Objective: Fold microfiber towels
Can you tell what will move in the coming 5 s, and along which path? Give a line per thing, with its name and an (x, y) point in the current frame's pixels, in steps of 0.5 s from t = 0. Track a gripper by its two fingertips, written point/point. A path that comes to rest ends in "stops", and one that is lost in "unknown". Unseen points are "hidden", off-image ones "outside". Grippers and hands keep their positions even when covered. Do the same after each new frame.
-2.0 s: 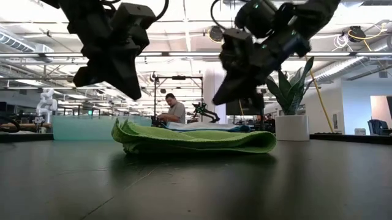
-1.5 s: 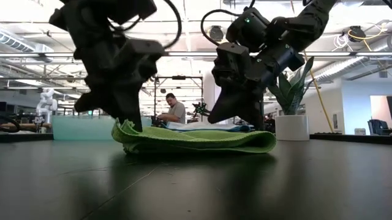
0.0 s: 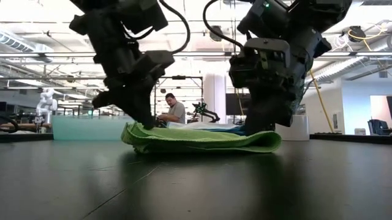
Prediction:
green microfiber towel: (201, 140) (203, 140) (207, 141) stops
robot's left gripper: (152, 127)/(152, 127) (144, 138)/(144, 138) (143, 147)/(143, 147) (173, 95)/(173, 95) (164, 101)/(164, 101) (163, 101)/(163, 100) (162, 102)/(165, 100) (162, 102)/(166, 100) (163, 107)/(166, 106) (124, 126)/(128, 124) (129, 140)/(134, 137)
robot's right gripper: (248, 134)/(248, 134) (259, 145)/(259, 145) (276, 154)/(276, 154) (241, 111)/(241, 111) (243, 140)/(243, 140) (241, 106)/(241, 106) (257, 116)/(261, 124) (262, 118)/(271, 136) (255, 128)/(264, 146) (246, 128)/(255, 147) (247, 128)/(255, 147)

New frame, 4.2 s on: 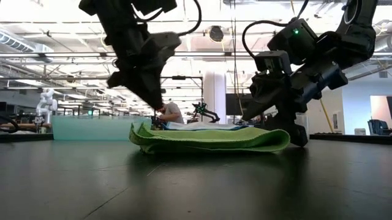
green microfiber towel: (208, 140) (208, 140) (208, 140) (205, 139) (202, 139) (202, 139) (202, 138) (202, 138) (196, 131) (183, 108) (199, 93)
robot's left gripper: (159, 109)/(162, 107) (126, 136)/(131, 134) (133, 136)/(138, 133) (140, 136)/(156, 123) (126, 136)/(142, 126) (137, 135)/(154, 125) (139, 149)/(157, 139) (162, 140)/(164, 139) (167, 133)/(168, 133) (174, 84)/(174, 84) (175, 75)/(175, 75)
robot's right gripper: (246, 128)/(255, 147) (246, 128)/(255, 147) (248, 128)/(256, 146) (248, 127)/(255, 145) (243, 124)/(251, 142) (247, 134)/(256, 150) (247, 135)/(254, 147) (247, 139)/(247, 140) (229, 124)/(229, 124) (208, 69)/(208, 69) (225, 77)/(225, 77)

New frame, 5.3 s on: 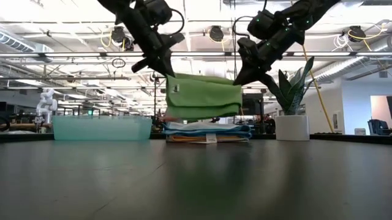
green microfiber towel: (203, 97) (211, 113) (206, 116) (208, 120) (208, 120) (207, 121) (206, 123) (206, 121) (207, 123) (206, 124) (201, 122)
stack of folded multicoloured towels: (208, 133) (208, 133) (208, 133) (208, 133) (208, 133) (208, 133) (207, 134) (206, 134) (206, 134) (205, 134) (199, 134)
robot's left gripper: (173, 80)/(173, 80) (186, 102)/(186, 101) (177, 103)/(177, 103) (174, 104)/(179, 101) (175, 103)/(182, 101) (188, 101)/(195, 99) (185, 130)/(193, 129) (179, 93)/(186, 92) (186, 118)/(193, 117) (185, 127)/(192, 126) (175, 134)/(182, 135)
robot's right gripper: (236, 87)/(236, 87) (236, 99)/(236, 99) (235, 115)/(235, 115) (233, 114)/(236, 115) (238, 99)/(243, 102) (219, 107)/(223, 109) (222, 134)/(226, 136) (222, 101)/(225, 103) (225, 118)/(229, 120) (224, 132)/(228, 133) (226, 138)/(230, 139)

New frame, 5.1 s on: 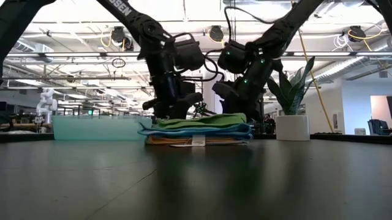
robot's left gripper: (174, 135)/(182, 136) (167, 125)/(174, 125) (161, 79)/(168, 77) (161, 80)/(168, 78) (168, 93)/(174, 91) (165, 120)/(172, 121) (161, 86)/(167, 83) (161, 87)/(166, 85) (176, 80)/(181, 77) stops
robot's right gripper: (229, 141)/(233, 142) (234, 126)/(237, 128) (232, 102)/(236, 106) (237, 124)/(240, 128) (228, 67)/(231, 73) (231, 62)/(234, 68) (259, 78)/(264, 83) (266, 101)/(275, 115) (252, 102)/(262, 118) (257, 118)/(268, 131) (251, 107)/(261, 122)

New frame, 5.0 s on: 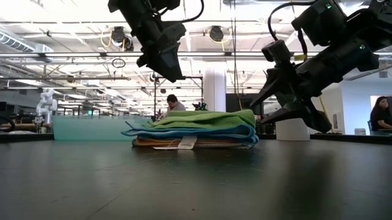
robot's left gripper: (175, 82)/(181, 78) (175, 82)/(181, 78) (175, 82)/(182, 78) (175, 82)/(182, 78) (175, 82)/(181, 78) (175, 82)/(181, 78) (176, 82)/(182, 78) (144, 95)/(152, 93) (138, 127)/(148, 122) (146, 127)/(155, 121) (141, 131)/(150, 124)
robot's right gripper: (251, 107)/(261, 122) (255, 104)/(265, 121) (257, 102)/(270, 126) (251, 110)/(267, 131) (238, 116)/(253, 138) (236, 115)/(250, 139) (242, 123)/(259, 145) (230, 122)/(246, 144) stops

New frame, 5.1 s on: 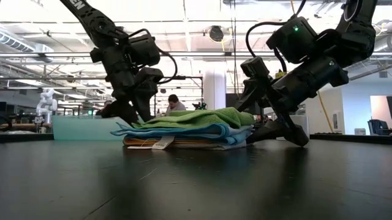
robot's left gripper: (141, 131)/(149, 124) (138, 134)/(153, 125) (154, 143)/(172, 126) (145, 128)/(159, 111) (151, 101)/(161, 82) (140, 112)/(153, 98) (149, 127)/(163, 113) (147, 121)/(161, 109) (141, 124)/(155, 114) (142, 126)/(156, 116) (145, 139)/(160, 129)

